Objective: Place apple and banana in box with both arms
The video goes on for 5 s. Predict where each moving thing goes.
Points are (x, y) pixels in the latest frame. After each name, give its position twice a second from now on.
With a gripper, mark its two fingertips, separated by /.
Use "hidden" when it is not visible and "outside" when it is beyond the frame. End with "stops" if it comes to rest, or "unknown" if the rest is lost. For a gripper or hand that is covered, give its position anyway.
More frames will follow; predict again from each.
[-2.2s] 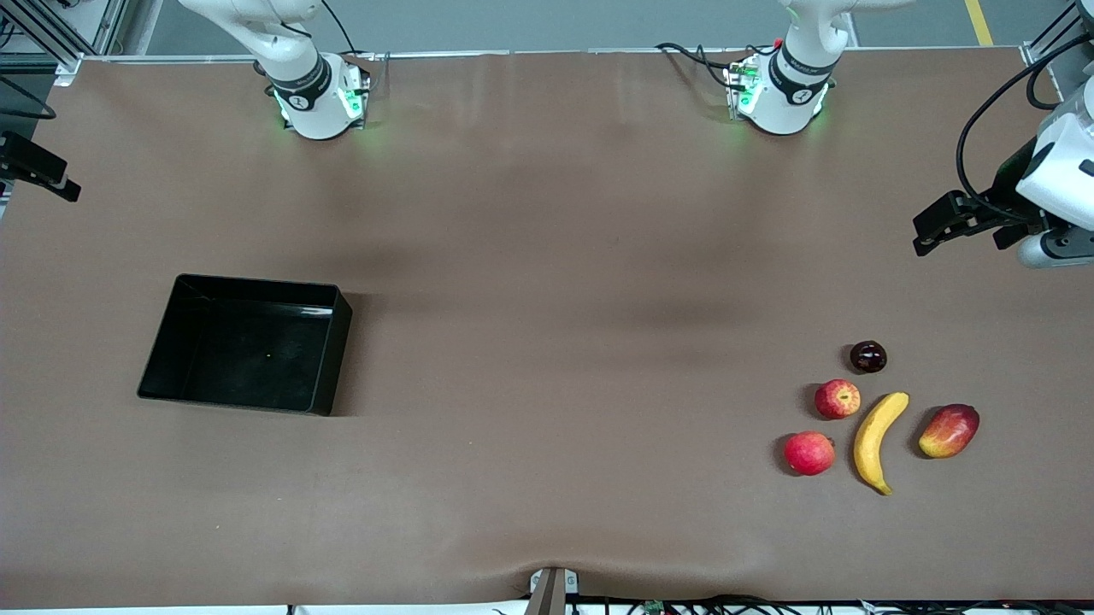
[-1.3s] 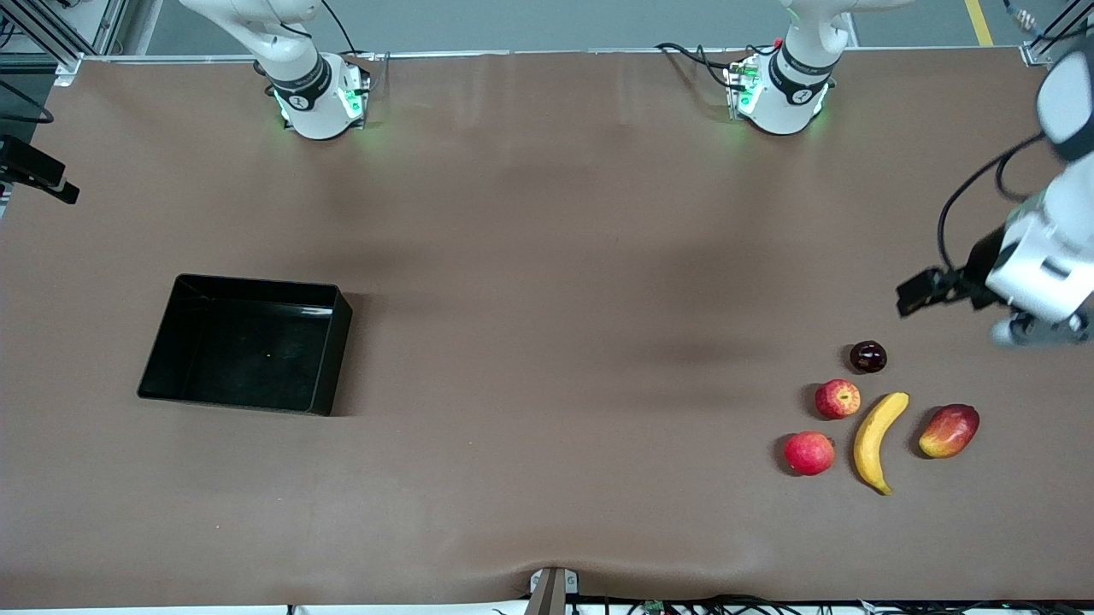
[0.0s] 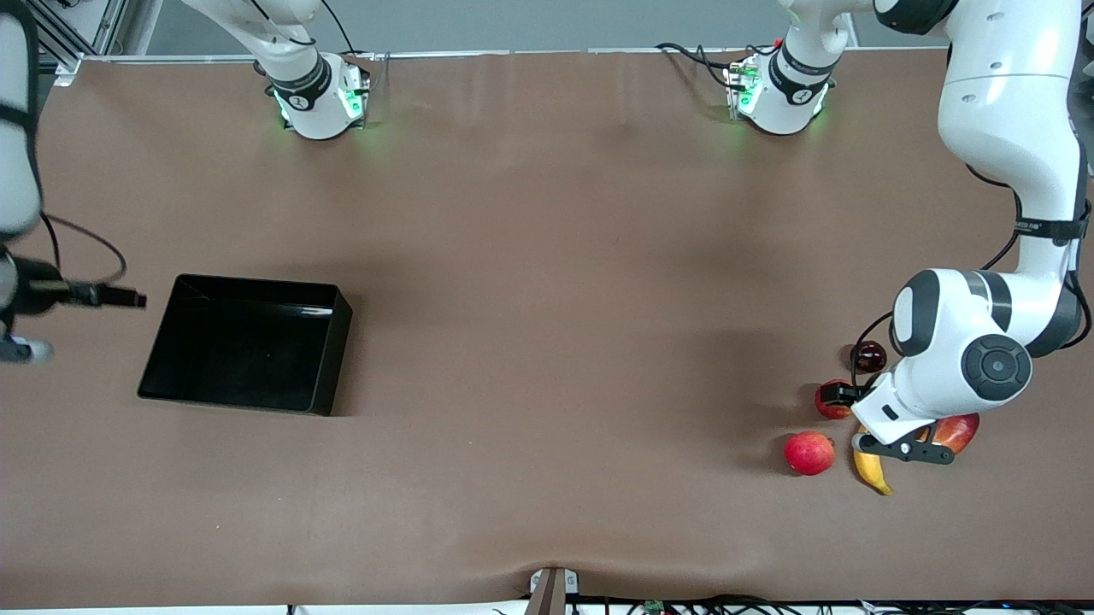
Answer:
black box: (246, 343) (246, 343) (246, 343) (250, 335) (279, 319) (336, 306) (429, 309) (534, 320) (576, 329) stops
red-yellow apple: (838, 400) (838, 400) (838, 400) (836, 400) (841, 400) (855, 401) (860, 397) (859, 394) (852, 392) (805, 381) (745, 367)
robot's left gripper: (829, 402)/(882, 410) (824, 401)/(875, 410) (818, 398)/(867, 406) (815, 396)/(861, 403) (816, 400)/(848, 405) (839, 402)/(875, 408) (848, 392)/(887, 399) (843, 388)/(882, 395) (840, 384)/(879, 392) (797, 381)/(835, 386) (710, 357)/(747, 358)
robot's right gripper: (89, 299)/(142, 304) (113, 337)/(161, 338) (145, 327)/(179, 328) (161, 325)/(174, 324) (185, 316)/(187, 316) (224, 309)/(226, 309) (341, 306)/(344, 306) (460, 302)/(462, 302) (493, 312)/(498, 312) (469, 325)/(509, 326) (298, 319)/(357, 328)

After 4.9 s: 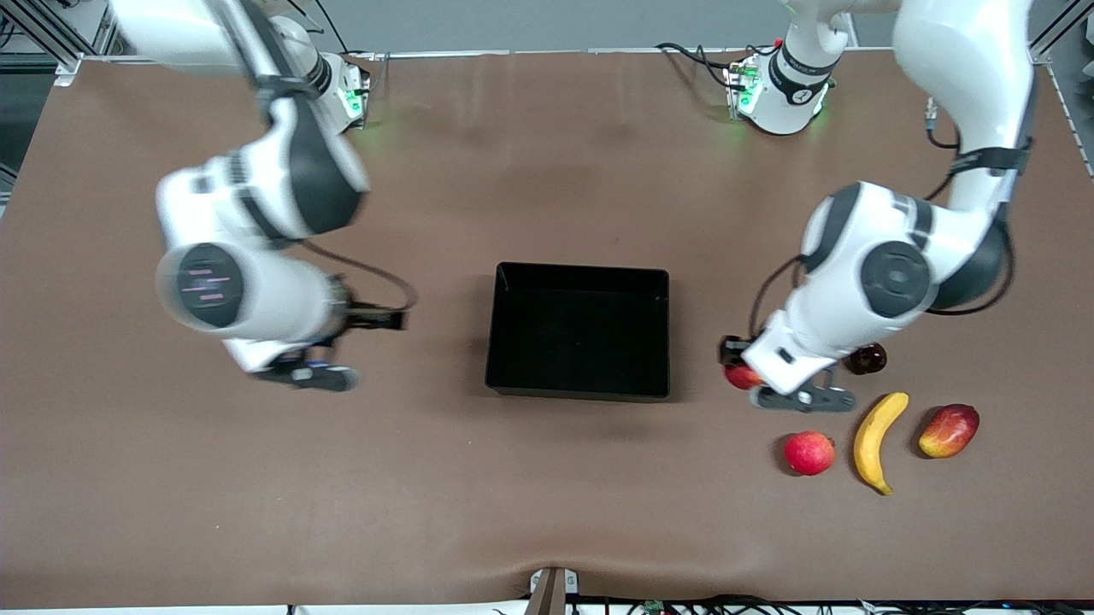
red-yellow apple: (745, 367) hidden hidden hidden hidden (607, 318) stops
robot's left gripper: (728, 363)/(766, 365) (640, 327)/(676, 327) (608, 323)/(640, 323) (593, 318)/(623, 317) (591, 317)/(626, 316) (595, 330)/(643, 327) (681, 362)/(736, 356) (801, 396)/(855, 404) (836, 418)/(888, 431) (850, 421)/(897, 438) (865, 433)/(889, 443)
robot's right gripper: (335, 314)/(392, 322) (114, 298)/(178, 300) (13, 205)/(80, 212) (83, 171)/(149, 172) (21, 187)/(98, 182) (27, 184)/(102, 180) (24, 183)/(98, 179) (21, 184)/(96, 179) (14, 181)/(89, 176) stops

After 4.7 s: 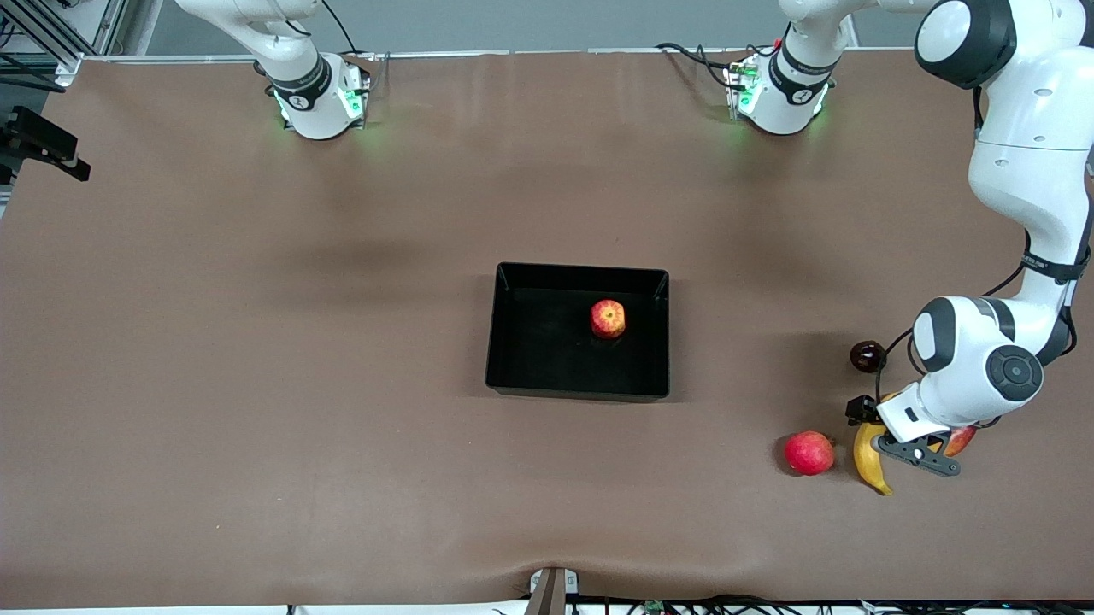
yellow banana: (875, 442) (881, 446) (882, 448) (842, 428) (764, 397) (680, 368) (595, 340) (557, 329) stops
robot's left gripper: (852, 422)/(896, 439) (872, 436)/(889, 443) (870, 434)/(889, 443) (838, 417)/(858, 426) (728, 377)/(748, 381) (600, 319)/(619, 322) (556, 318)/(573, 320) (535, 321)/(551, 324) (532, 325)/(548, 328) (520, 332)/(560, 340) (605, 365)/(663, 372)
robot's right gripper: (12, 178)/(86, 174) (8, 175)/(81, 173) (6, 174)/(77, 173) (3, 173)/(74, 173) (1, 173)/(72, 173) (2, 173)/(72, 174) (1, 174)/(71, 175) outside/(65, 178) outside/(64, 179) outside/(59, 190) outside/(53, 193)

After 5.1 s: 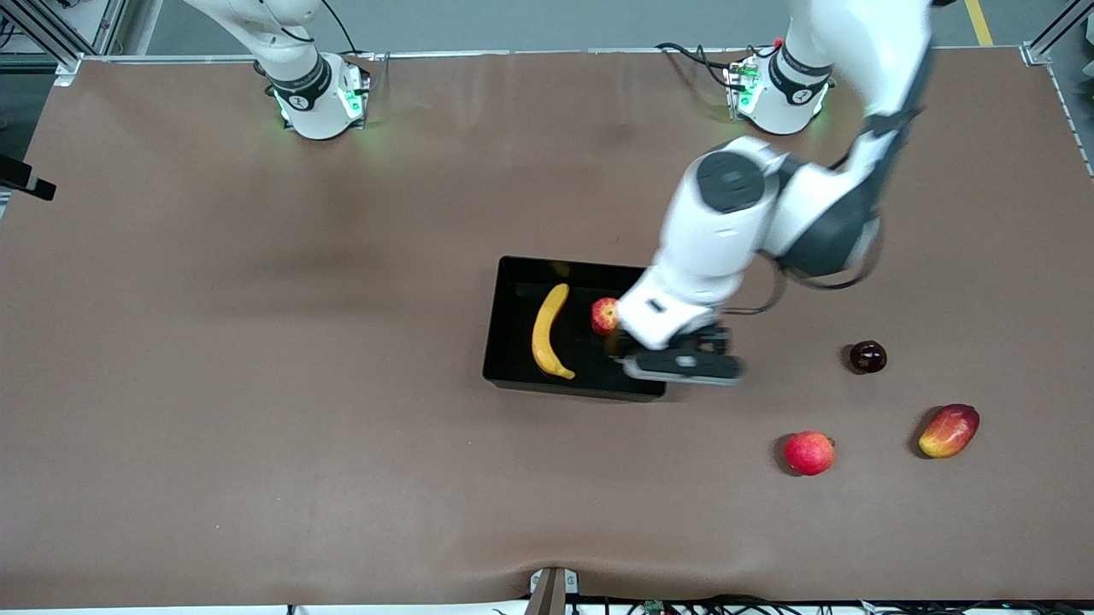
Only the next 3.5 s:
robot's left gripper: (621, 368)/(681, 374) (751, 374)/(818, 368) (858, 323)/(934, 314) (910, 269)/(989, 265) (914, 223)/(992, 222) (895, 213)/(969, 215) (904, 213)/(979, 216) (912, 214)/(988, 217)
robot's right gripper: outside/(52, 193) outside/(42, 203) outside/(42, 205) outside/(47, 206) outside/(60, 206) (14, 205)/(87, 204) stops

